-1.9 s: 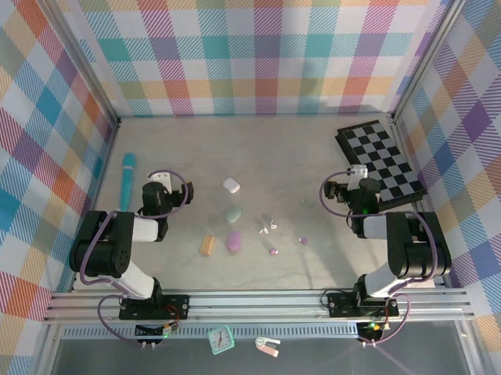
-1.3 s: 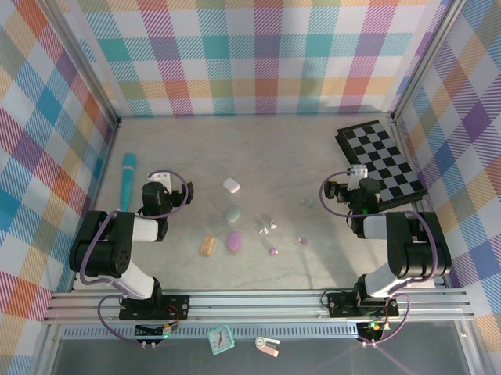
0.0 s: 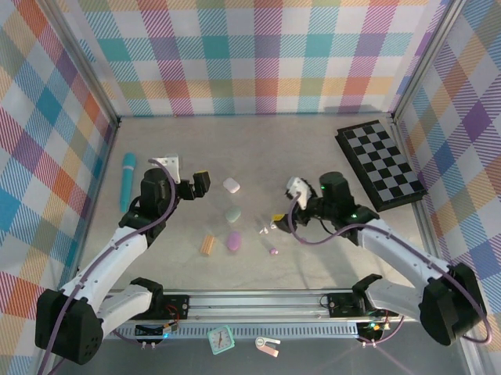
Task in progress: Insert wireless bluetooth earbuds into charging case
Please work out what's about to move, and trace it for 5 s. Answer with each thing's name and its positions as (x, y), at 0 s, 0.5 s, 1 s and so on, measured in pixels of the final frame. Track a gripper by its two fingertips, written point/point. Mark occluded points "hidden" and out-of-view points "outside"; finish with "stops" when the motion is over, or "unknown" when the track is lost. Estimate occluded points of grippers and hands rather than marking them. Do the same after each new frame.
robot's left gripper: (176, 171)/(204, 173) (174, 184)/(200, 181) stops
robot's right gripper: (275, 214)/(289, 189) (248, 242)/(242, 213) (242, 249)/(232, 224) (241, 253)/(231, 231) (243, 253)/(236, 236) (241, 253)/(235, 237) (240, 250)/(236, 239) (240, 248)/(238, 237) (246, 251)/(243, 236) (246, 254)/(243, 239) (242, 250)/(239, 239)

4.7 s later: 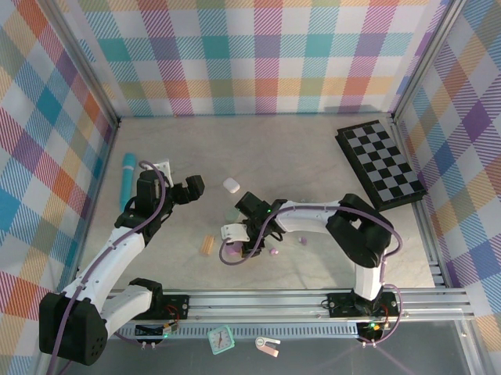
purple earbud charging case: (233, 247) (233, 247) (232, 246) (233, 246) (246, 231) (260, 206) (256, 202) (255, 204) stops
robot's left gripper: (172, 182)/(198, 180) (171, 182)/(198, 180) (172, 183)/(198, 181) (172, 183)/(198, 181) (184, 183)/(210, 189) (218, 182)/(234, 206) (249, 194)/(254, 219) (255, 199)/(257, 217) (256, 203)/(258, 218) stops
robot's right gripper: (244, 252)/(240, 236) (241, 249)/(239, 240) (241, 252)/(239, 239) (240, 251)/(237, 241) (252, 234)/(252, 224) (268, 212)/(269, 201) (263, 209)/(263, 199) (262, 211)/(261, 201) stops

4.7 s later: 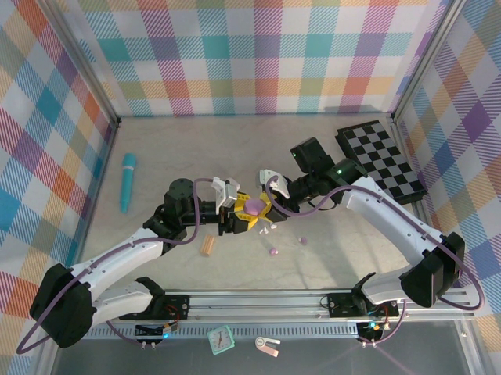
purple earbud charging case: (254, 206) (255, 207) (255, 207) (255, 207) (255, 207) (255, 207) (255, 208) (255, 208) (257, 204) (259, 201) (260, 198)
robot's left gripper: (257, 205)/(258, 219) (257, 205)/(258, 219) (257, 206)/(258, 218) (257, 205)/(258, 218) (257, 206)/(258, 217) (256, 206)/(257, 217) (256, 207)/(257, 218) (257, 208)/(257, 219) (259, 205)/(259, 216) (258, 204)/(259, 214) (257, 195)/(261, 215)
robot's right gripper: (263, 214)/(262, 204) (263, 214)/(262, 204) (263, 214)/(263, 204) (264, 214)/(263, 205) (264, 216)/(263, 202) (265, 215)/(265, 199) (266, 210)/(267, 193) (265, 203)/(268, 181) (266, 197)/(269, 182) (267, 192)/(267, 191) (267, 187)/(267, 186)

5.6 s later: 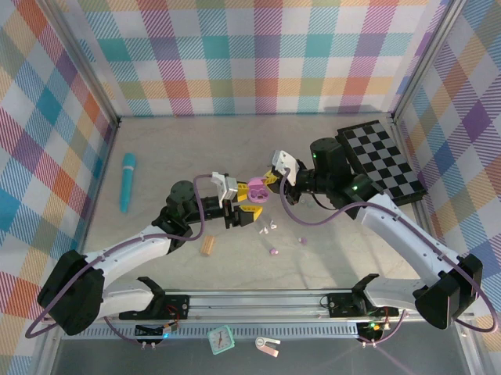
purple earbud charging case: (258, 190) (258, 191) (258, 191) (257, 191) (256, 192) (256, 191) (256, 189) (257, 189) (257, 188) (252, 184) (249, 181)
robot's left gripper: (259, 192)/(263, 208) (258, 190)/(263, 208) (258, 189)/(263, 204) (258, 191)/(262, 204) (258, 191)/(262, 203) (258, 190)/(262, 203) (259, 191)/(262, 202) (259, 191)/(262, 201) (259, 191)/(262, 201) (252, 185)/(255, 194) (250, 183)/(253, 192)
robot's right gripper: (266, 179)/(266, 178) (265, 180)/(266, 179) (265, 180)/(266, 179) (265, 180)/(266, 179) (264, 182)/(264, 181) (265, 180)/(265, 179) (265, 180)/(265, 179) (264, 181)/(267, 174) (265, 192)/(277, 165) (295, 181)/(319, 168) (300, 221)/(325, 227)

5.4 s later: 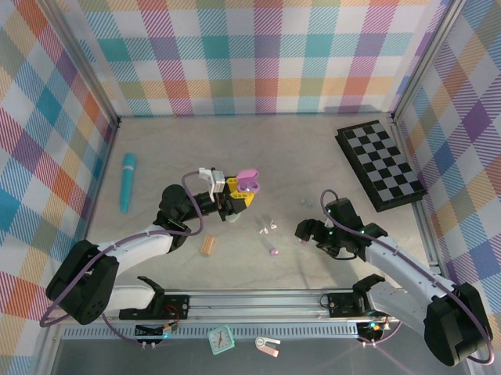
purple earbud charging case: (248, 181) (248, 182) (247, 182) (247, 183) (247, 184) (247, 184) (241, 178) (234, 171) (230, 167) (230, 167) (235, 173)
robot's left gripper: (250, 183)/(253, 192) (250, 183)/(253, 192) (249, 183)/(252, 193) (249, 184)/(252, 194) (249, 184)/(252, 194) (249, 185)/(253, 195) (241, 176)/(245, 185) (232, 169)/(237, 177) (232, 169)/(237, 177) (232, 169)/(237, 177) (235, 174)/(240, 181)
robot's right gripper: (299, 233)/(318, 242) (291, 239)/(306, 251) (297, 228)/(309, 239) (296, 226)/(307, 236) (293, 235)/(305, 245) (296, 225)/(309, 233) (301, 223)/(316, 227) (298, 234)/(310, 233) (302, 235)/(309, 234) (303, 236)/(308, 235) (296, 224)/(301, 224)

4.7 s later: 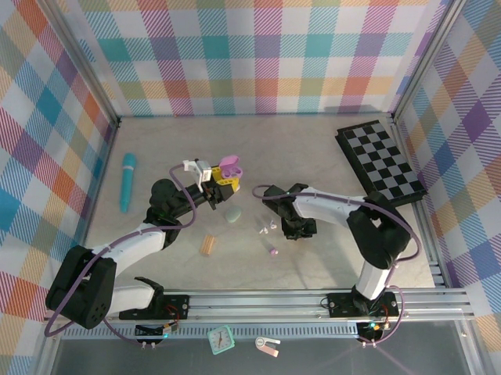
purple earbud charging case: (230, 167) (238, 177) (244, 178) (255, 184) (259, 186) (261, 186) (263, 186) (263, 186) (264, 185) (260, 178) (250, 169)
purple earbud: (301, 238) hidden (289, 211) (279, 197) (273, 191) (268, 189) (266, 188) (266, 188) (266, 187) (264, 181) (254, 172)
robot's left gripper: (232, 169)/(237, 177) (240, 178)/(245, 187) (246, 179)/(250, 187) (256, 186)/(260, 195) (263, 190)/(266, 199) (266, 189)/(269, 198) (266, 189)/(269, 198) (266, 188)/(269, 197) (267, 188)/(270, 197) (261, 180)/(265, 189) (251, 171)/(255, 179)
robot's right gripper: (302, 234)/(307, 233) (295, 217)/(301, 217) (289, 203)/(294, 205) (281, 191)/(284, 192) (270, 182)/(274, 184) (269, 182)/(272, 184) (270, 183)/(273, 185) (269, 184)/(273, 186) (267, 183)/(275, 186) (281, 193)/(292, 195) (287, 227)/(298, 231)

